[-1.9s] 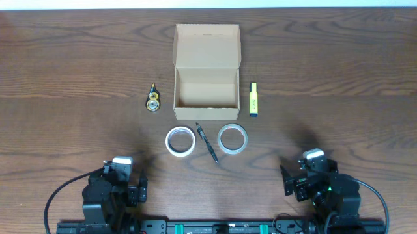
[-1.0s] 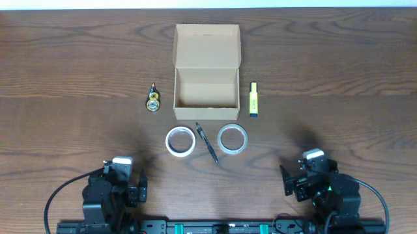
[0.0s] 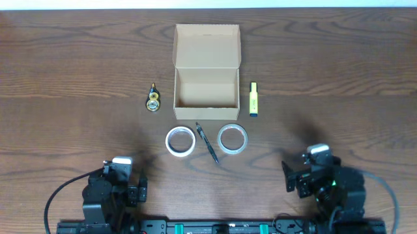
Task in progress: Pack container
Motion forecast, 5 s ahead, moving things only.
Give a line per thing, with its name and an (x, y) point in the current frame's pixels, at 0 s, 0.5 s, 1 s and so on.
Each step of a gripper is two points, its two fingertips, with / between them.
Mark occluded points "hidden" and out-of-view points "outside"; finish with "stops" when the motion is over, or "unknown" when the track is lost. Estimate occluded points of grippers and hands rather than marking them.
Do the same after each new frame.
yellow highlighter: (253, 99) (253, 99) (253, 99) (253, 99) (253, 99) (254, 99) (261, 98) (265, 100) (266, 70) (235, 53) (216, 78)
robot's right gripper: (283, 162)/(315, 153) (288, 92)/(323, 87) (266, 78)/(298, 76) (258, 82)/(287, 84) (248, 90)/(274, 91) (250, 100)/(272, 101) (258, 98)/(264, 99) (263, 101)/(268, 101) (266, 70)/(272, 69) (224, 60)/(230, 58) (216, 81)/(221, 79)

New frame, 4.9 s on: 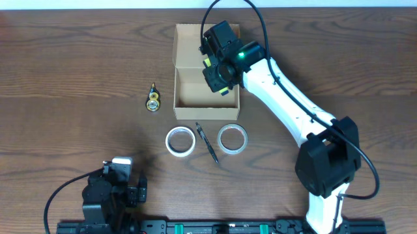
yellow highlighter: (216, 77) (216, 80) (217, 83) (217, 85) (212, 96) stops
robot's right gripper: (214, 80)/(219, 77) (217, 84)/(221, 81) (216, 88)/(220, 84) (214, 89)/(220, 83) (210, 88)/(221, 78) (219, 85)/(232, 73) (252, 116)/(269, 104) (250, 147)/(268, 126) (240, 143)/(264, 133) (240, 142)/(265, 145) (238, 134)/(256, 141)

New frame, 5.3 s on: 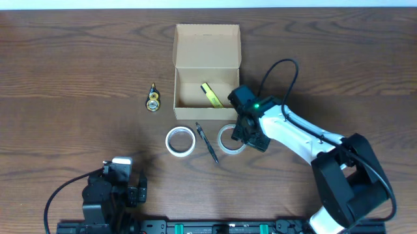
clear tape roll: (233, 139) (233, 139) (238, 140) (251, 146) (236, 113) (218, 79) (214, 84) (216, 90) (220, 94) hidden (220, 94)
robot's right gripper: (240, 138)/(256, 145) (244, 141)/(253, 146) (251, 147)/(252, 147) (265, 152)/(265, 152) (251, 103)/(252, 103) (230, 71)/(231, 71) (225, 76)/(225, 76) (223, 81)/(226, 79) (220, 79)/(225, 74) (207, 101)/(232, 79) (213, 146)/(235, 123)

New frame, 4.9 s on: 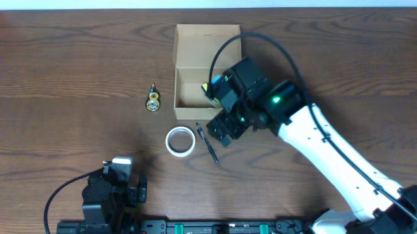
black pen: (207, 143) (207, 143) hidden (207, 143) (207, 143) hidden hidden hidden (199, 115) (201, 95) (203, 79)
robot's right gripper: (210, 137)/(233, 113) (208, 161)/(229, 139) (204, 161)/(224, 143) (205, 153)/(219, 140) (207, 154)/(218, 144) (212, 153)/(215, 150) (220, 158)/(222, 157) (218, 153)/(218, 153) (213, 130)/(213, 130) (221, 84)/(221, 84) (217, 94)/(217, 93)

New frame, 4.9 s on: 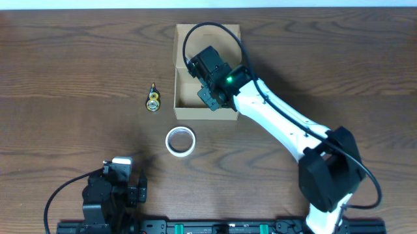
robot's left gripper: (108, 168)/(142, 172) (108, 168)/(142, 172) (108, 168)/(142, 172) (108, 168)/(142, 172) (108, 168)/(142, 172) (108, 168)/(142, 172) (108, 168)/(142, 172) (108, 168)/(142, 172) (108, 168)/(142, 172) (108, 168)/(142, 172) (102, 162)/(137, 166)
robot's right gripper: (215, 91)/(215, 90) (219, 94)/(220, 94) (219, 95)/(220, 94) (218, 96)/(221, 93) (203, 100)/(226, 79) (237, 83)/(271, 61) (283, 150)/(319, 138) (287, 165)/(320, 160) (289, 170)/(323, 164) stops

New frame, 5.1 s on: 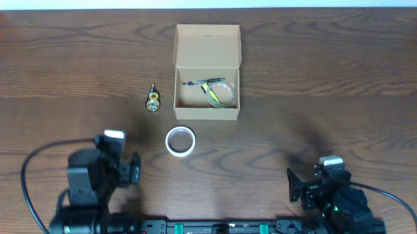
yellow correction tape dispenser: (153, 99) (153, 99) (153, 99) (153, 99) (153, 99) (153, 99) (152, 97) (149, 86) (152, 76) (195, 86) (200, 91)
robot's left gripper: (100, 149)/(135, 154) (114, 97)/(148, 105) (129, 92)/(157, 93) (128, 91)/(156, 92) (139, 96)/(165, 99) (140, 97)/(166, 100) (141, 100)/(167, 103) (147, 99)/(159, 101) (147, 77)/(161, 79) (190, 84)/(202, 90) (196, 89)/(207, 97)

